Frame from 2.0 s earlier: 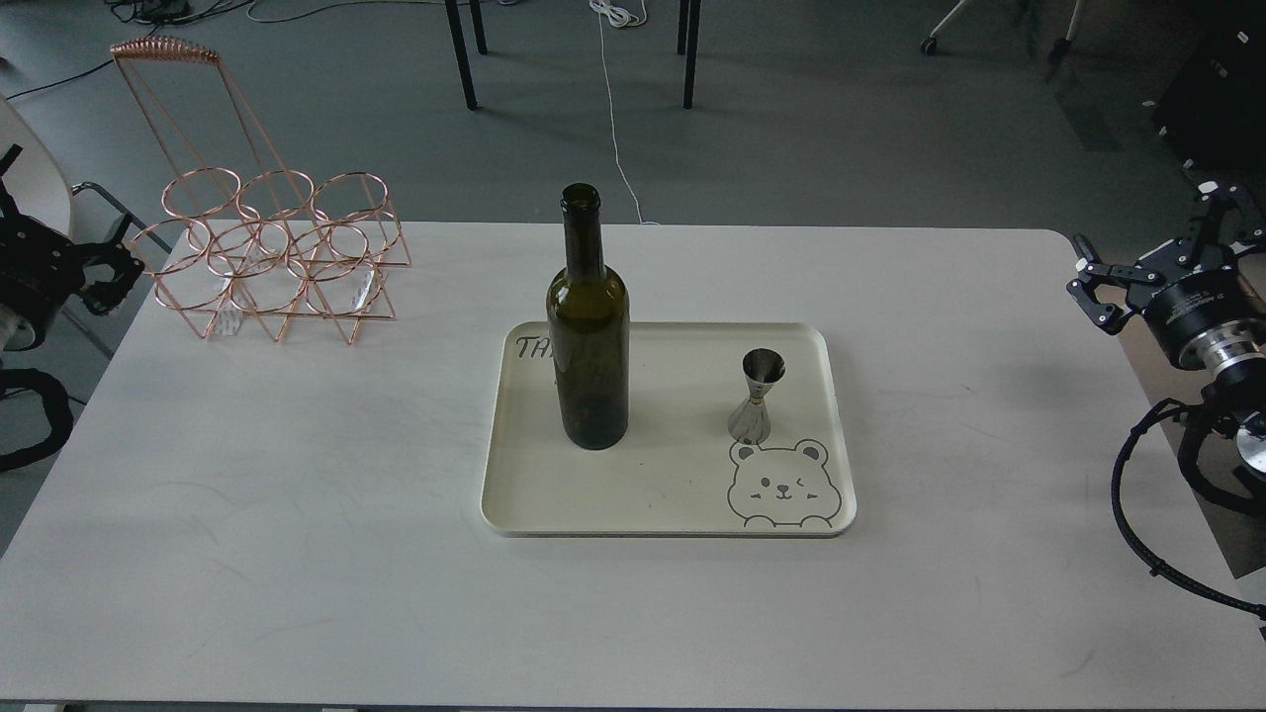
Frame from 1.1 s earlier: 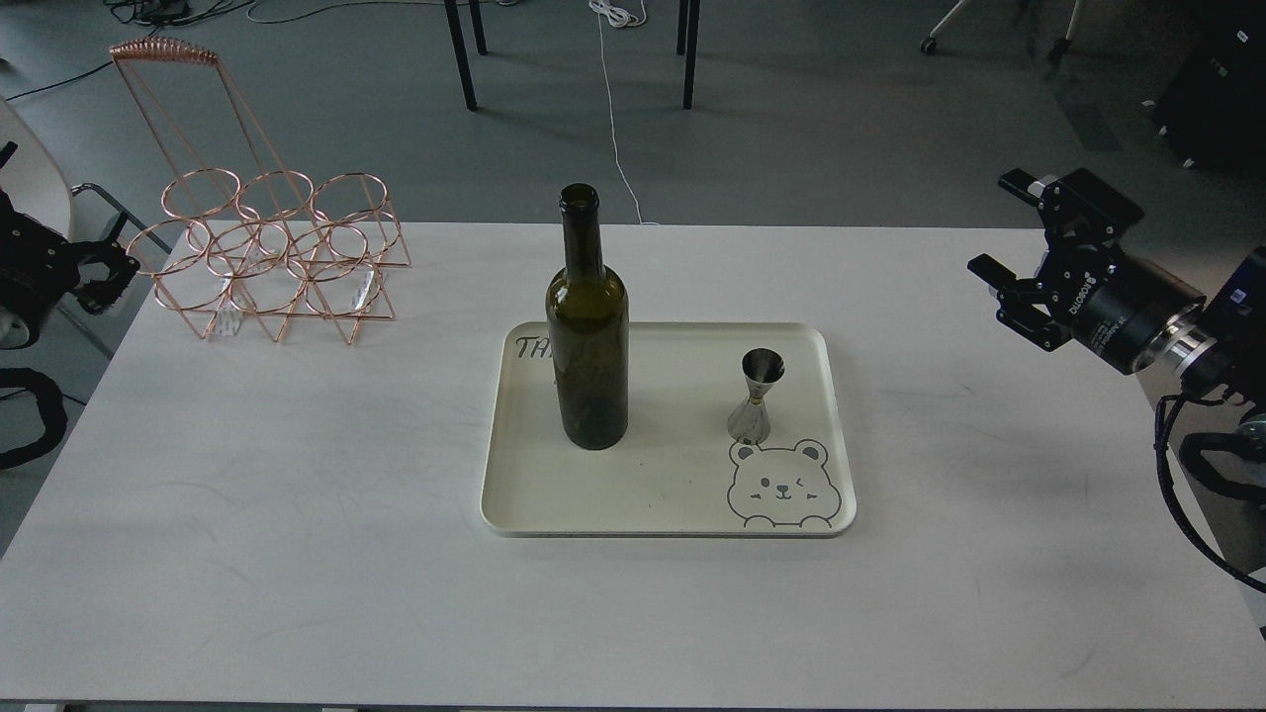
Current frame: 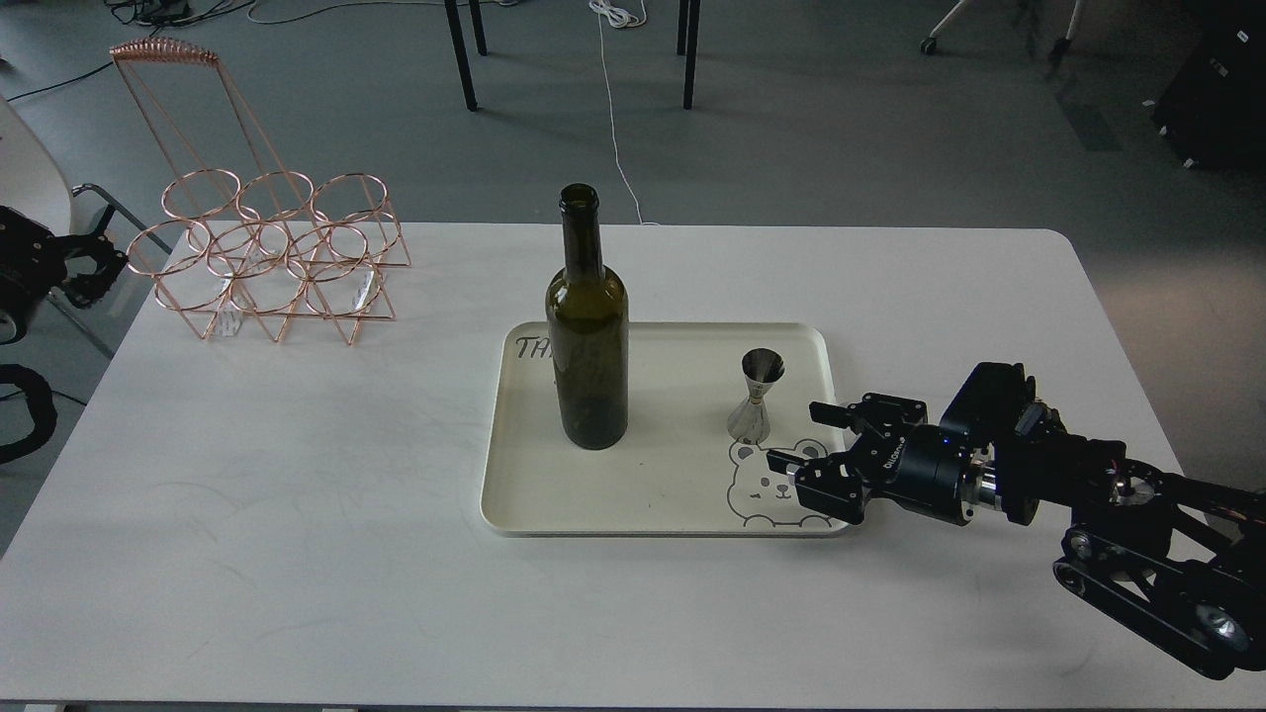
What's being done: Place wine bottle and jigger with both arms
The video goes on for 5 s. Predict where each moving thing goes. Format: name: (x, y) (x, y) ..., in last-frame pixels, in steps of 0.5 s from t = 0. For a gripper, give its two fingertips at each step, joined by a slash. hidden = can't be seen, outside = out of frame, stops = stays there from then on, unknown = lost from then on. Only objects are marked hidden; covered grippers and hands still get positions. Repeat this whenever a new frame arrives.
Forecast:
steel jigger: (756, 396) (756, 396) (754, 394) (747, 388) (745, 380) (789, 303) (955, 321) (1033, 366) (1021, 387) stops
robot's left gripper: outside/(98, 203) outside/(85, 200) outside/(84, 198) outside/(86, 199) outside/(86, 199) outside/(79, 196) outside/(85, 185) outside/(85, 173) outside/(68, 169) outside/(51, 164) outside/(26, 153)
robot's right gripper: (772, 460)/(808, 419) (732, 415)/(765, 379) (729, 412)/(744, 397) (724, 399)/(738, 385) (725, 391)/(729, 386) (754, 315)/(759, 310) (968, 287)/(974, 285) (1031, 357)/(1038, 356) (999, 375)/(1031, 372) (993, 396)/(1053, 385) (1091, 330)/(1161, 333)

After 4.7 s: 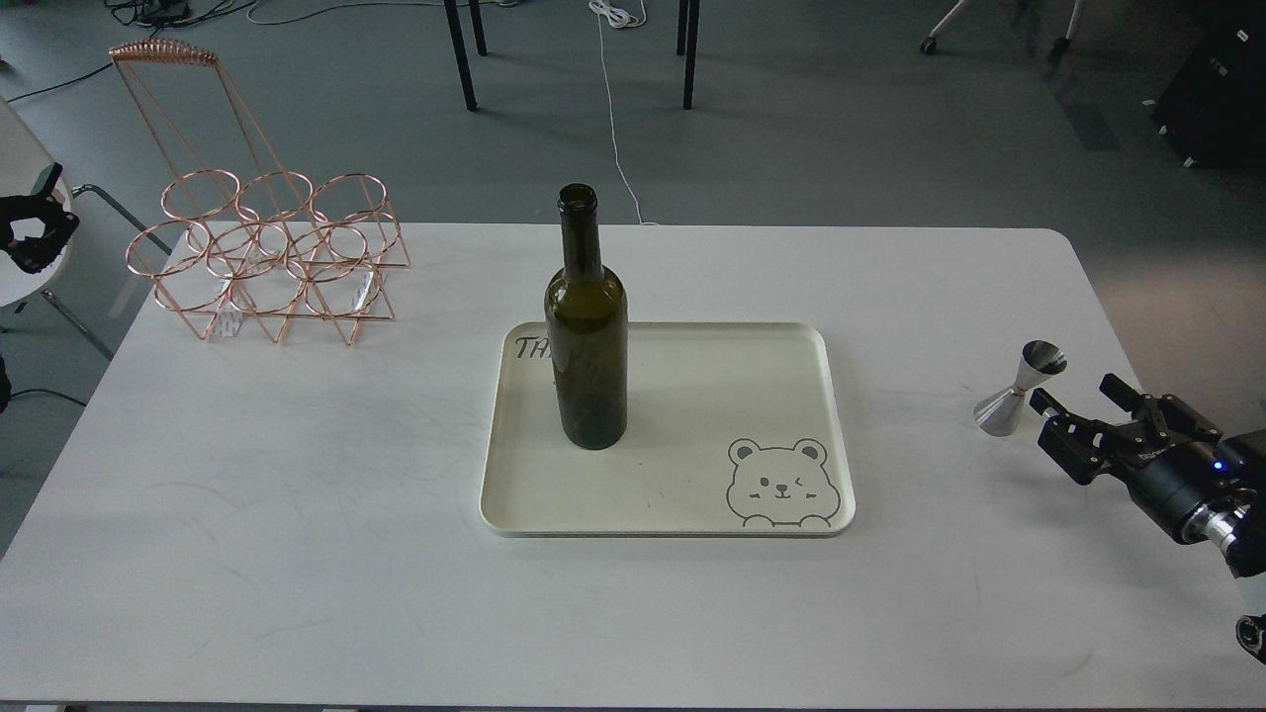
dark green wine bottle: (588, 332) (588, 332) (588, 332) (588, 332) (588, 332) (588, 332) (588, 332) (586, 328) (528, 277) (350, 165) (245, 123)
robot's left gripper: outside/(45, 162) outside/(2, 130) outside/(159, 112) (468, 239)/(418, 243) (578, 288)/(519, 238) (619, 273)/(564, 226) (624, 252)/(577, 217) (612, 226)/(596, 214) (573, 164)/(561, 155) outside outside
robot's right gripper: (1025, 402)/(1092, 389) (1141, 216)/(1195, 240) outside/(1232, 70) outside outside outside outside outside outside outside outside

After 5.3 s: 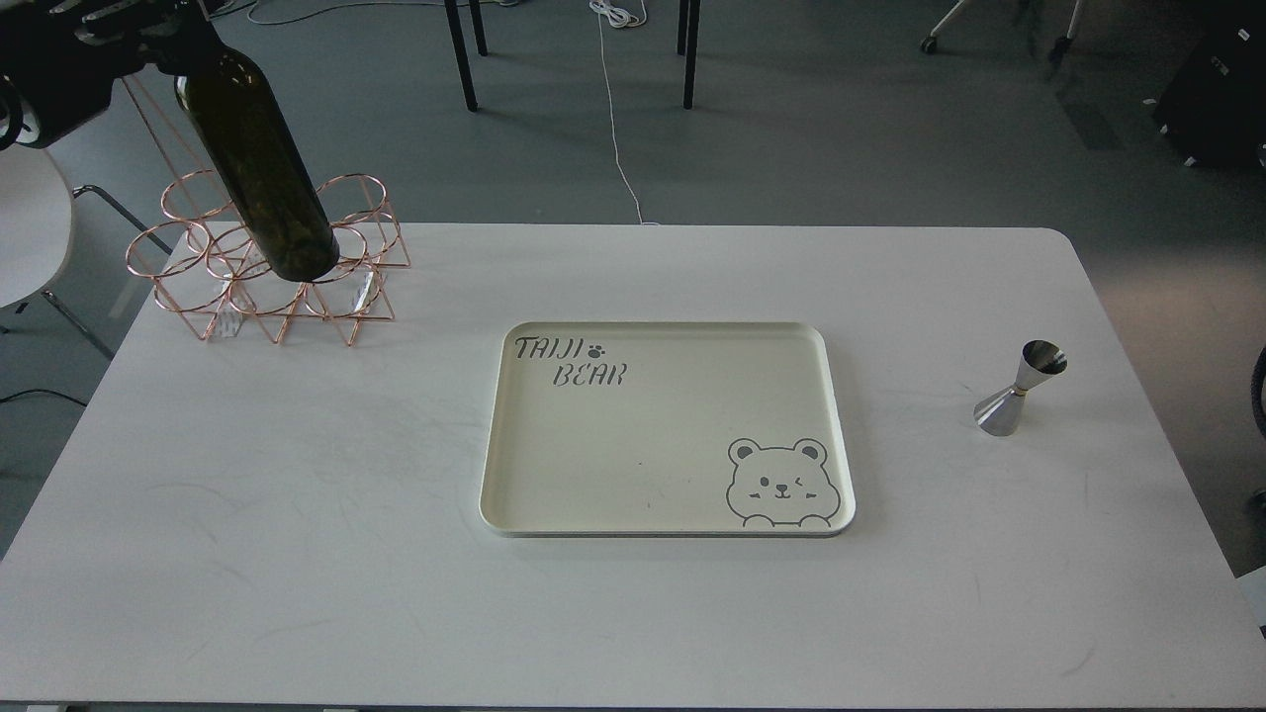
dark green wine bottle: (247, 136) (267, 133) (282, 155) (297, 177) (310, 199) (317, 214) stops
robot's left gripper: outside outside outside (279, 58)/(258, 55) (303, 79)/(266, 72) (322, 101)/(251, 89) (310, 104)/(284, 100) (309, 105)/(285, 101) (324, 111)/(264, 100) (320, 111)/(303, 108) (317, 112)/(293, 107)

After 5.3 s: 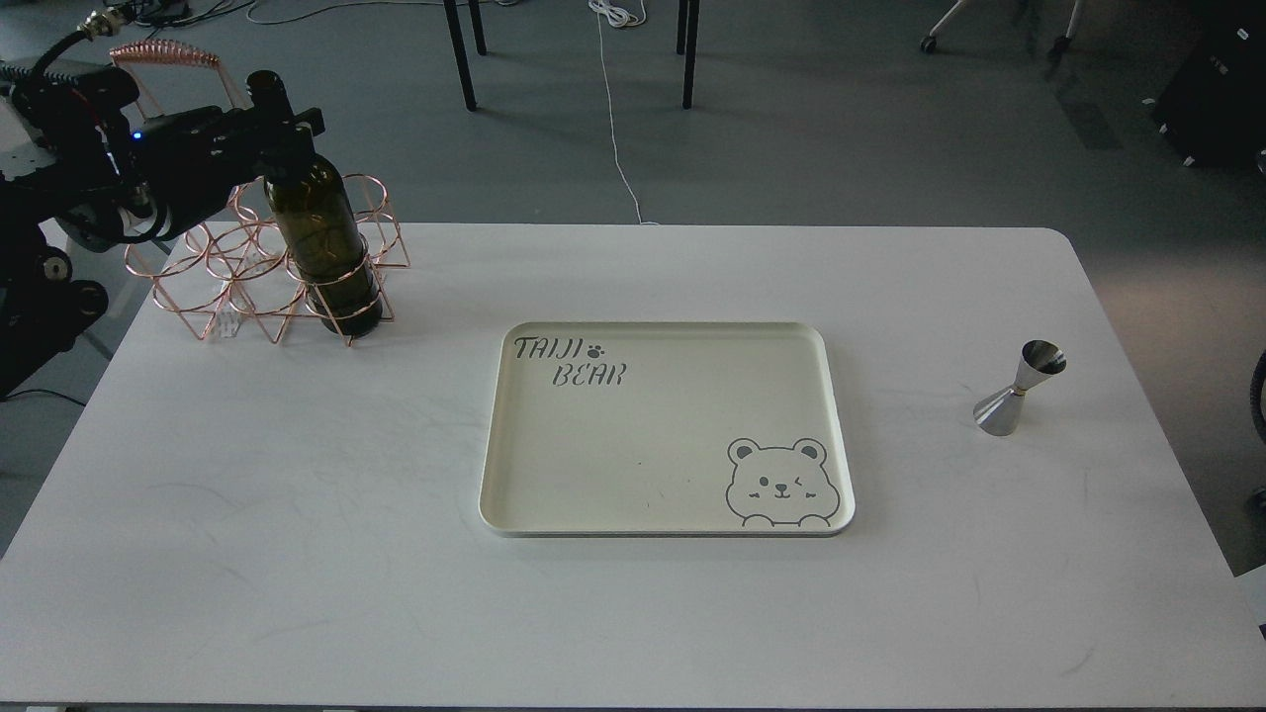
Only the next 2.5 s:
robot's left gripper: (325, 114)/(272, 105) (317, 85)/(241, 78) outside outside/(70, 46) outside/(74, 130) outside/(95, 214)
robot's right gripper: outside outside outside outside outside outside/(1227, 232)

